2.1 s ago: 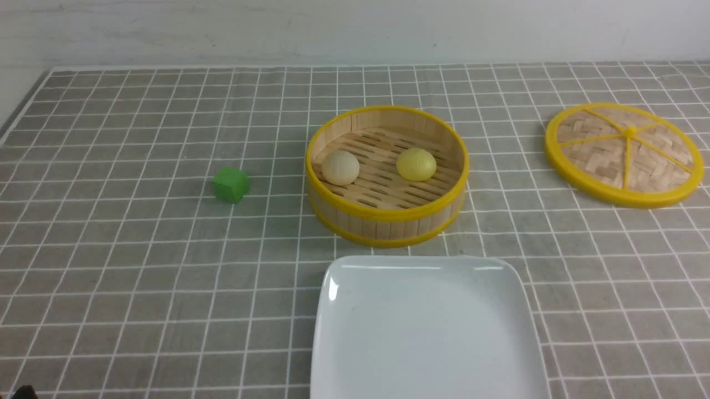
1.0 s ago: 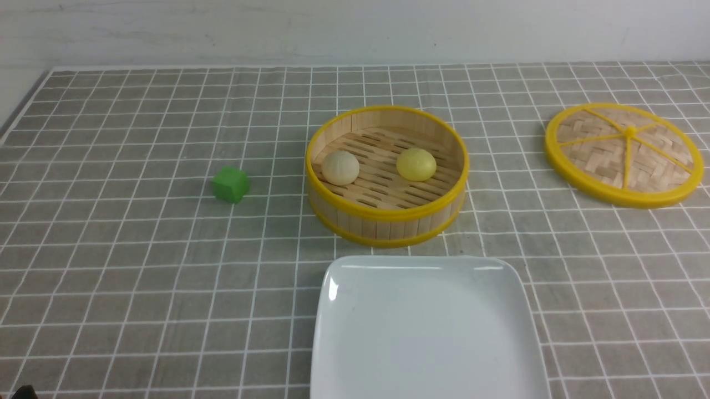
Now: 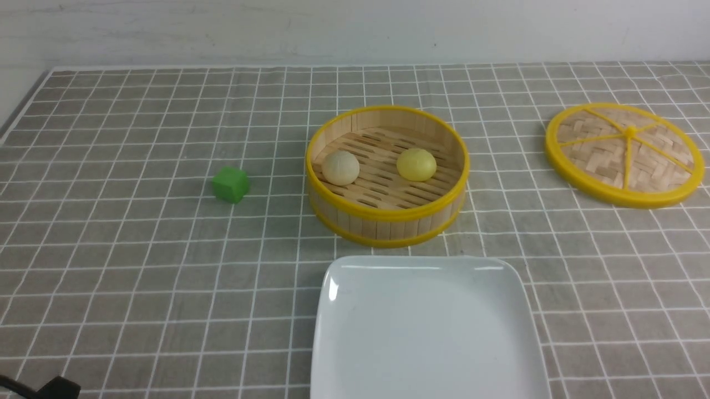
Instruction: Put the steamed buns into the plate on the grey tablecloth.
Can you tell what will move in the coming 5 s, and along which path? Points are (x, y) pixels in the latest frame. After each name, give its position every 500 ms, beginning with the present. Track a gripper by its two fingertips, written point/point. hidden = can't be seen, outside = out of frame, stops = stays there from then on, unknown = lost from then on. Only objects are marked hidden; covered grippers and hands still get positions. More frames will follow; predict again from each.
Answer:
yellow steamed bun: (416, 164) (416, 164) (416, 164) (416, 164) (418, 159) (431, 124) (463, 196) (508, 339) (495, 355) (501, 366) (498, 366)
robot's left gripper: outside/(66, 391) (47, 388)/(49, 368) (48, 392)/(53, 373) outside outside outside (143, 397)/(145, 396) (141, 380)/(145, 378) (160, 255)/(168, 252) (283, 180)/(310, 171) (342, 133)/(371, 131)
robot's right gripper: outside outside (561, 262)/(566, 261) (434, 172)/(460, 166) (409, 159)/(437, 153) (425, 152)/(427, 151) (494, 105)/(496, 105) (507, 328)/(511, 327) (466, 343)/(498, 328) (562, 293)/(565, 290) (676, 376)/(677, 376)

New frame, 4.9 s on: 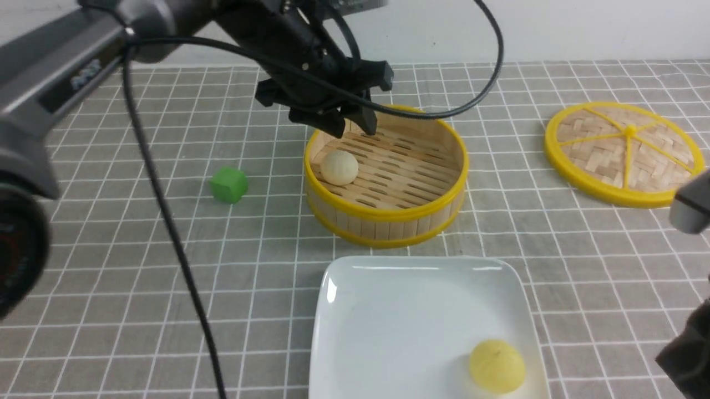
white steamed bun: (341, 167) (341, 167) (341, 167) (339, 155) (357, 211) (359, 342) (364, 344) (370, 345) stops
robot's left gripper: (344, 132)/(374, 129) (327, 150)/(353, 152) (334, 155)/(352, 155) (333, 86)/(335, 85) (359, 242)/(361, 243) (363, 319)/(369, 321) (355, 322)/(394, 330) (347, 268)/(350, 269) (337, 271)/(337, 271) stops
robot's right gripper: (665, 362)/(665, 362) (660, 362)/(660, 362) (647, 356)/(648, 355) (653, 362)/(655, 360) outside outside outside outside outside outside outside

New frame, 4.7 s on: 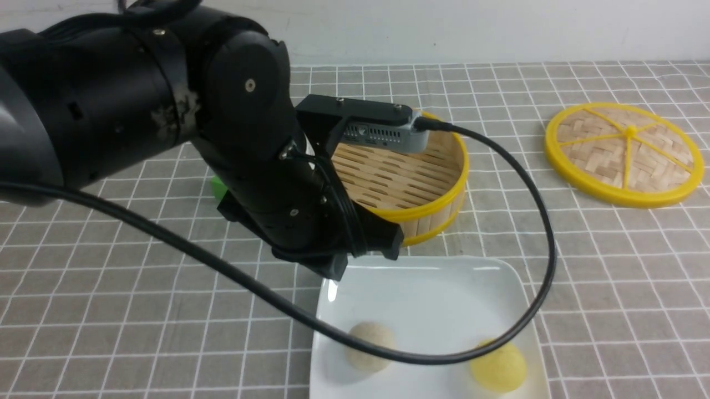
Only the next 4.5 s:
robot's left gripper: (336, 268)/(338, 269) (335, 221)/(337, 221) (100, 211)/(103, 212) (140, 308)/(142, 309) (160, 343)/(164, 345) (72, 339)/(78, 339) outside/(39, 398) stops

